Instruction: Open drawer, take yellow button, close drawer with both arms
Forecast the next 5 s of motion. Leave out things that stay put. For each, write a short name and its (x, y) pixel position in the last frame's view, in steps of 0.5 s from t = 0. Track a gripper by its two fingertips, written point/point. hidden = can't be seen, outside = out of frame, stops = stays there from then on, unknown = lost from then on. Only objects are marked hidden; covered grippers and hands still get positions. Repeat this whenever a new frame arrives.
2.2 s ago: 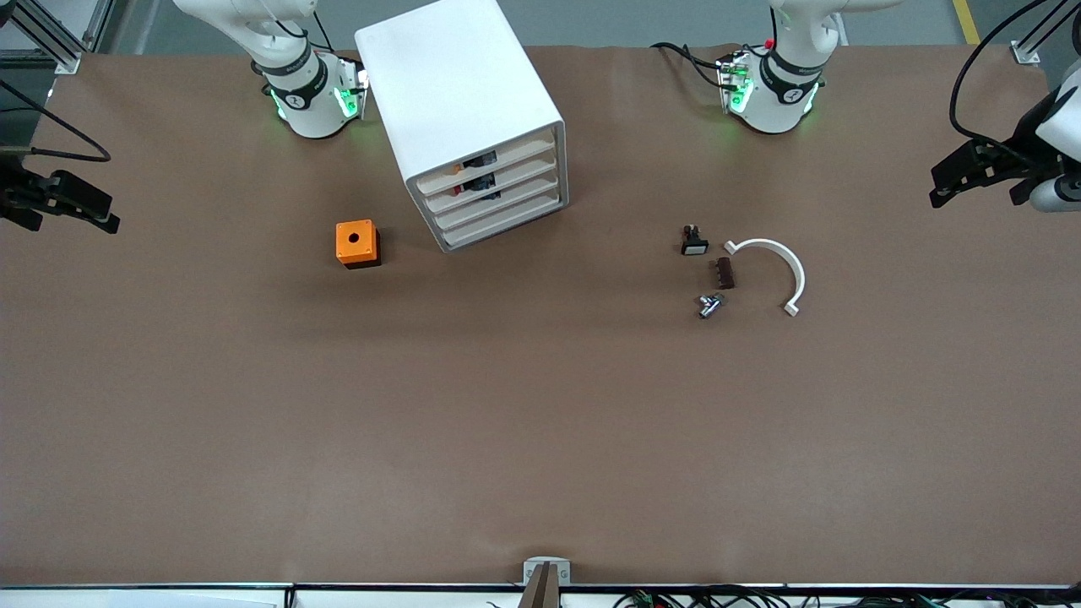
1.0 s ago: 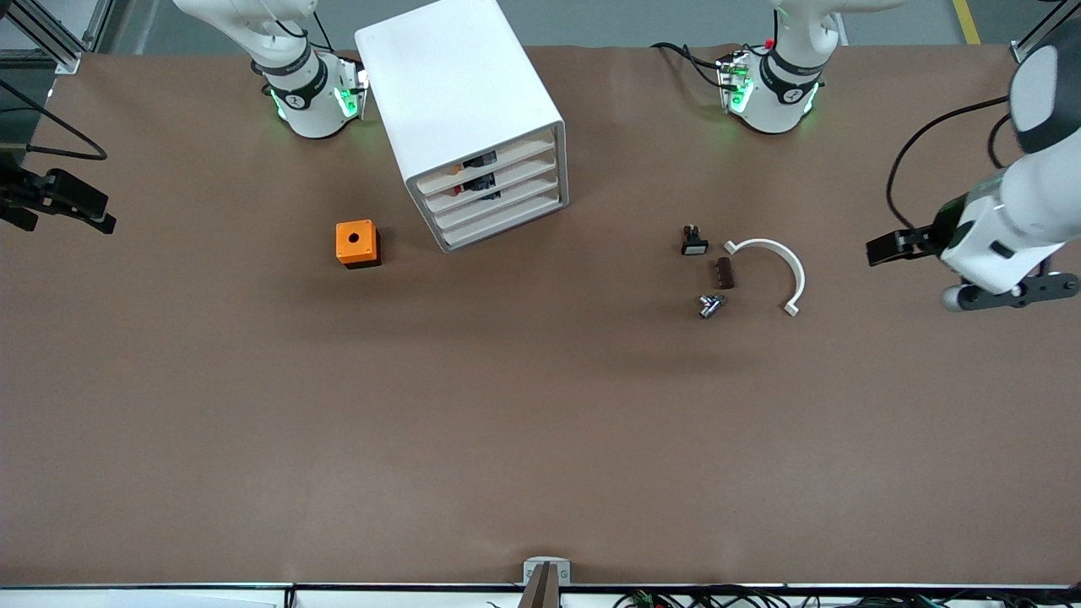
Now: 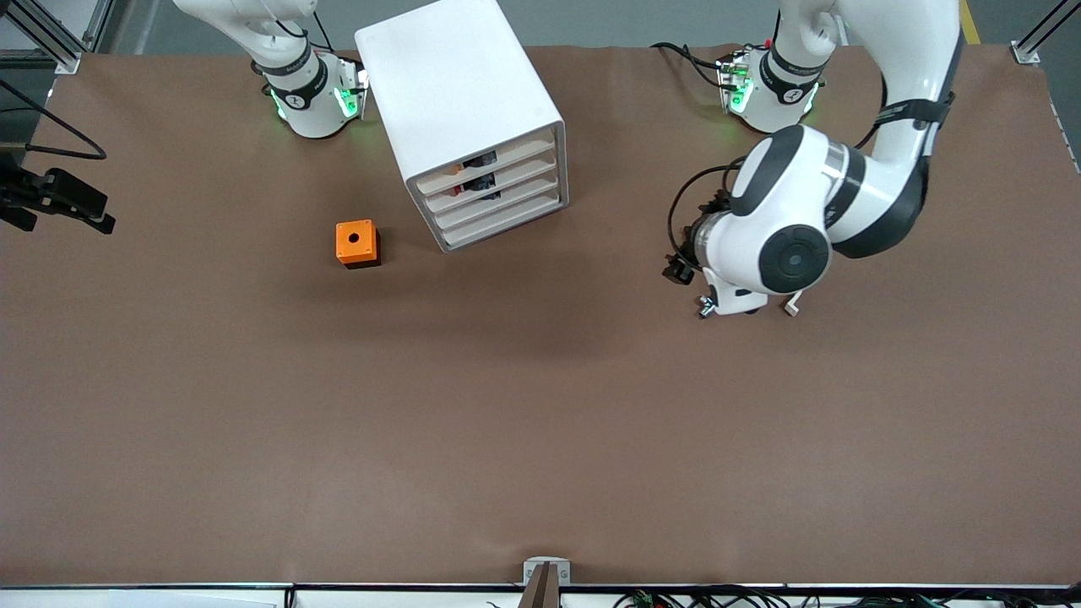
white drawer: (465, 115) (465, 115) (465, 115) (465, 115) (465, 115) (469, 123) (502, 191) (512, 209) stops
yellow push button with dark body: (473, 162) (473, 162) (473, 162) (473, 162) (473, 162) (477, 166) (514, 236) (524, 255) stops
robot's left gripper: (669, 256)/(698, 210) (597, 227)/(606, 178) (554, 215)/(545, 178) (525, 187)/(518, 160) (513, 168)/(508, 151) (510, 166)/(508, 160) (555, 245)/(554, 240) (567, 275)/(562, 252) (671, 336)/(663, 285) (741, 360)/(749, 306) (744, 357)/(771, 311)
robot's right gripper: (37, 225)/(109, 227) (37, 225)/(109, 227) (37, 224)/(109, 227) (37, 224)/(109, 227) (37, 224)/(109, 227) (39, 224)/(108, 227) (69, 238)/(135, 239) (163, 253)/(224, 260) (297, 240)/(343, 271) (412, 233)/(443, 276) (478, 230)/(503, 273)

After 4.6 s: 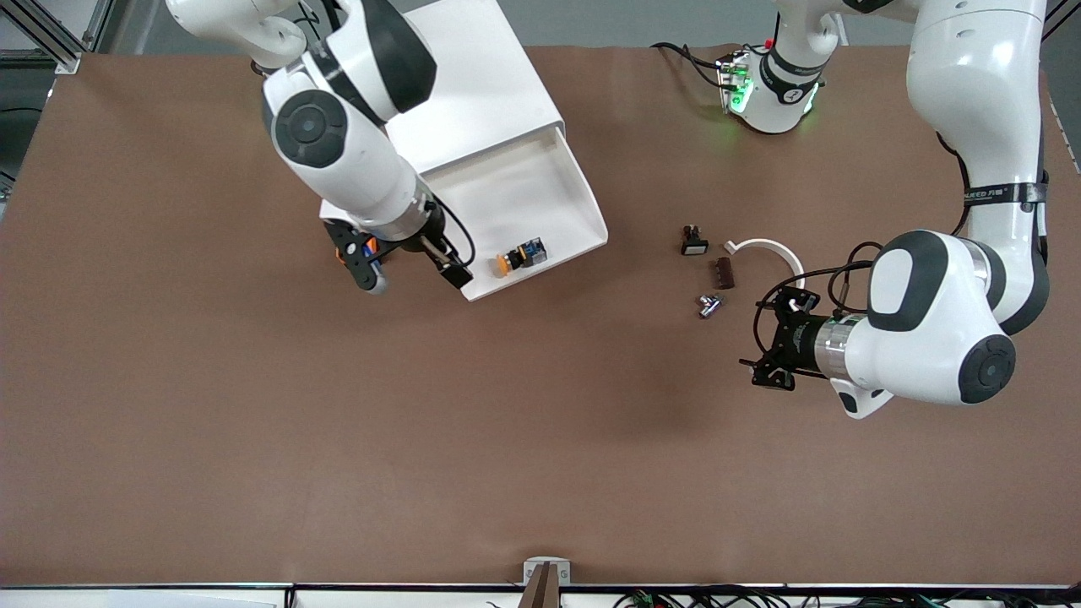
white drawer: (512, 209) (512, 209) (512, 209) (512, 209) (512, 209) (512, 209) (499, 186) (485, 157) (473, 132) (465, 115) (465, 115)
yellow push button with dark body: (524, 255) (524, 255) (524, 255) (524, 255) (478, 279) (409, 315) (321, 350) (230, 385) stops
robot's left gripper: (744, 360)/(758, 307) (745, 356)/(776, 313) (730, 355)/(769, 321) (708, 359)/(751, 330) (670, 345)/(713, 318) (588, 325)/(633, 302) (535, 288)/(579, 264) (502, 242)/(543, 218) (483, 200)/(524, 179) (488, 205)/(528, 183) (626, 330)/(666, 297)
robot's right gripper: (434, 232)/(463, 275) (492, 229)/(516, 272) (513, 234)/(534, 271) (521, 247)/(529, 261) (512, 257)/(523, 270) (418, 297)/(434, 306) (262, 353)/(281, 356) (223, 378)/(241, 378) (208, 383)/(224, 383) (212, 372)/(227, 373) (217, 375)/(233, 376)

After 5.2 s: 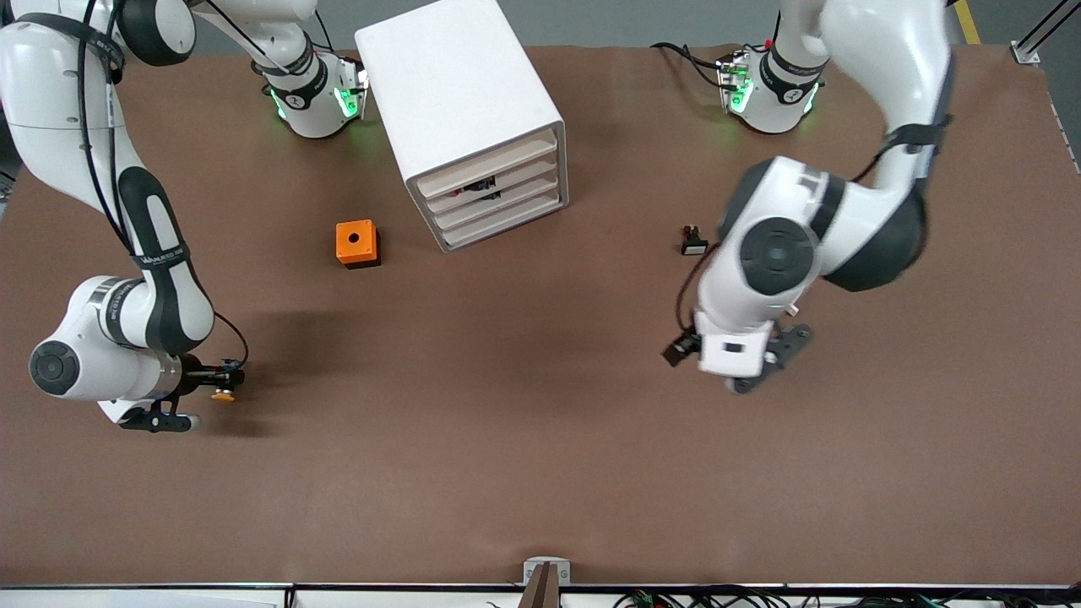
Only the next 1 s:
robot's left gripper: (681, 354)/(723, 319) (849, 327)/(903, 293) (963, 268)/(1035, 249)
robot's right gripper: (212, 375)/(238, 377) (197, 384)/(241, 385) (156, 382)/(209, 380)

